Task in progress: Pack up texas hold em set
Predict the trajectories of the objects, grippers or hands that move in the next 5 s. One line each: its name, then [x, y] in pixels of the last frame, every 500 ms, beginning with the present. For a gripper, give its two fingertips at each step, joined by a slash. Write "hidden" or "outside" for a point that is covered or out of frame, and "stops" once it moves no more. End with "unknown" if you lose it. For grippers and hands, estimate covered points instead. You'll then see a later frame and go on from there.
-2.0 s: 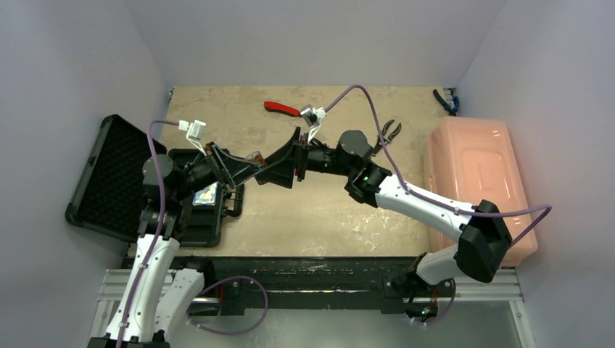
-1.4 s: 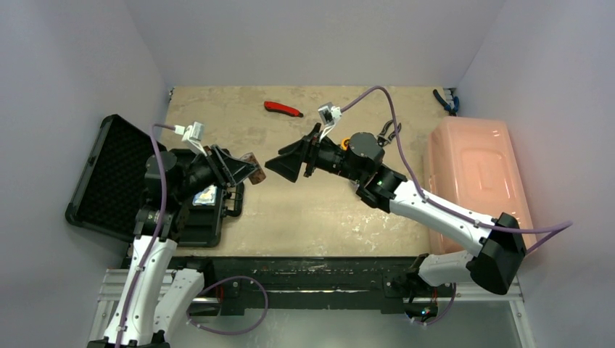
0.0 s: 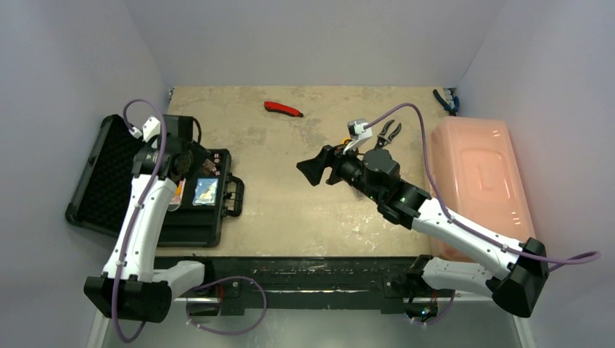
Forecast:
brown poker chip stack: [208, 166] [200, 160] [192, 154] [187, 152] stops
robot's left gripper: [196, 166]/[203, 157] [180, 165]/[185, 155] [184, 158]/[186, 149] [186, 156]/[187, 146] [181, 161]/[181, 152] [182, 161]/[182, 153] [183, 161]/[184, 152] [187, 161]/[188, 149] [188, 156]/[190, 147] [193, 154]/[195, 151] [202, 153]/[204, 149]
robot's right gripper: [298, 164]/[318, 157] [302, 170]/[322, 163] [308, 176]/[328, 169] stops

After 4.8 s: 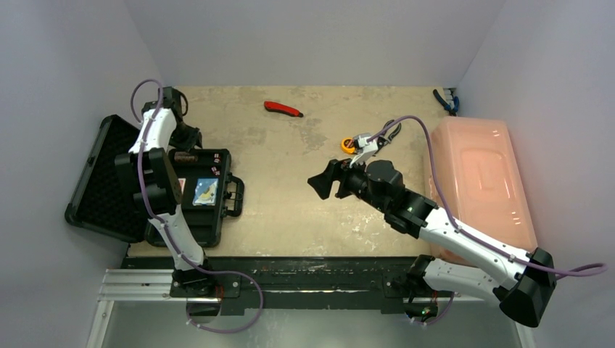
robot's left gripper: [198, 154]/[200, 149] [198, 156]/[201, 152] [193, 161]/[196, 157] [178, 163]/[196, 143] [185, 184]/[208, 165] [204, 183]/[228, 171] [208, 178]/[232, 168] [212, 177]/[234, 168] stops
robot's right gripper: [309, 179]/[329, 173] [308, 180]/[328, 174] [308, 180]/[328, 174] [311, 180]/[332, 174] [339, 172]/[363, 173] [347, 181]/[369, 182] [349, 177]/[367, 175] [352, 183]/[365, 181] [351, 185]/[365, 183] [355, 192]/[368, 190] [356, 191]/[366, 189]

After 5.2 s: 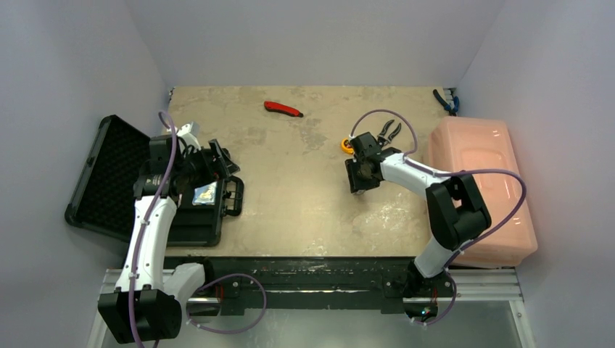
blue-grey poker chip stack: [357, 186] [334, 163] [312, 158] [292, 156] [285, 157] [282, 158] [281, 159] [279, 160] [275, 162] [271, 163] hidden
robot's left gripper: [217, 176]/[238, 168] [226, 175]/[244, 169] [242, 166]/[253, 167] [261, 162]/[266, 169] [267, 157]/[272, 165] [275, 155]/[279, 162] [280, 156]/[284, 160] [282, 156]/[285, 159] [282, 158]/[286, 161] [269, 156]/[276, 159] [245, 152]/[255, 156]
robot's right gripper: [353, 190]/[363, 188] [331, 172]/[340, 171] [306, 161]/[313, 159] [288, 169]/[292, 164] [284, 170]/[287, 166] [281, 173]/[284, 169] [279, 175]/[282, 171] [278, 174]/[281, 170] [279, 176]/[285, 168] [288, 177]/[297, 163] [292, 179]/[304, 166]

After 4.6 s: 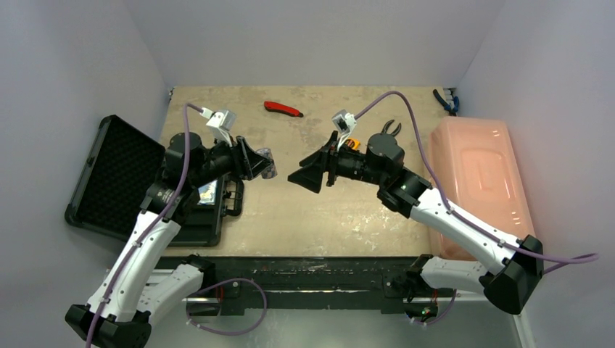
robot's left gripper: [265, 156]/[272, 159] [241, 153]/[251, 157] [235, 160]/[242, 170] [234, 165]/[236, 176] [222, 155]/[222, 165] [217, 154]/[218, 163] [216, 144]/[217, 154] [207, 146]/[207, 155] [205, 150]/[206, 159] [204, 151]/[205, 161] [201, 137]/[204, 162]
robot's right gripper: [289, 177]/[299, 164] [293, 179]/[305, 167] [298, 181]/[310, 168] [302, 183]/[315, 169] [305, 186]/[318, 172] [306, 191]/[320, 176] [306, 195]/[319, 180] stops

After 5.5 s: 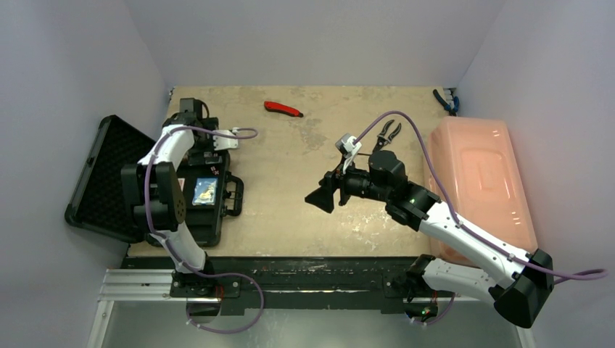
robot's left gripper: [197, 135]/[199, 160] [188, 129]/[191, 155] [189, 103]/[200, 129] [164, 88]/[194, 104] [164, 119]/[199, 121] [169, 163]/[201, 154] [176, 194]/[206, 183] [175, 203]/[205, 191] [179, 203]/[209, 193] stops
robot's right gripper: [306, 198]/[318, 183] [306, 198]/[318, 183] [306, 198]/[318, 183] [306, 199]/[318, 184] [304, 200]/[317, 186] [286, 185]/[301, 178] [251, 175]/[268, 171] [237, 182]/[255, 178] [234, 182]/[253, 180] [231, 187]/[247, 185] [237, 185]/[247, 183]

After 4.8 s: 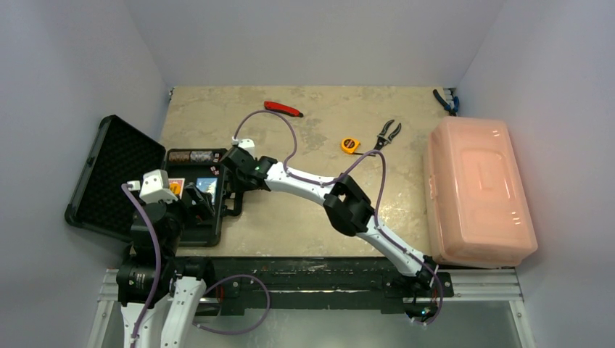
brown poker chip stack: [180, 157] [180, 157] [203, 156] [231, 156] [251, 155] [266, 155] [278, 155] [283, 155] stops
blue-grey poker chip stack: [202, 157] [202, 157] [225, 155] [253, 155] [273, 154] [288, 155] [300, 157] [305, 158] stops
black poker case: [154, 185] [154, 185] [180, 186] [212, 187] [237, 187] [250, 186] [255, 186] stops
robot's left gripper: [180, 203]/[209, 194] [179, 203]/[209, 194] [180, 203]/[210, 194] [181, 203]/[211, 194] [186, 202]/[216, 194] [187, 193]/[217, 187] [176, 172]/[208, 165] [160, 159]/[191, 147] [151, 154]/[169, 141] [164, 160]/[177, 150] [181, 173]/[191, 165]
robot's right gripper: [235, 186]/[248, 184] [237, 186]/[247, 184] [261, 184]/[270, 183] [292, 185]/[299, 184] [310, 183]/[317, 183] [325, 183]/[333, 184] [338, 192]/[346, 196] [339, 192]/[361, 200] [345, 190]/[366, 195] [345, 197]/[358, 200] [333, 204]/[339, 205]

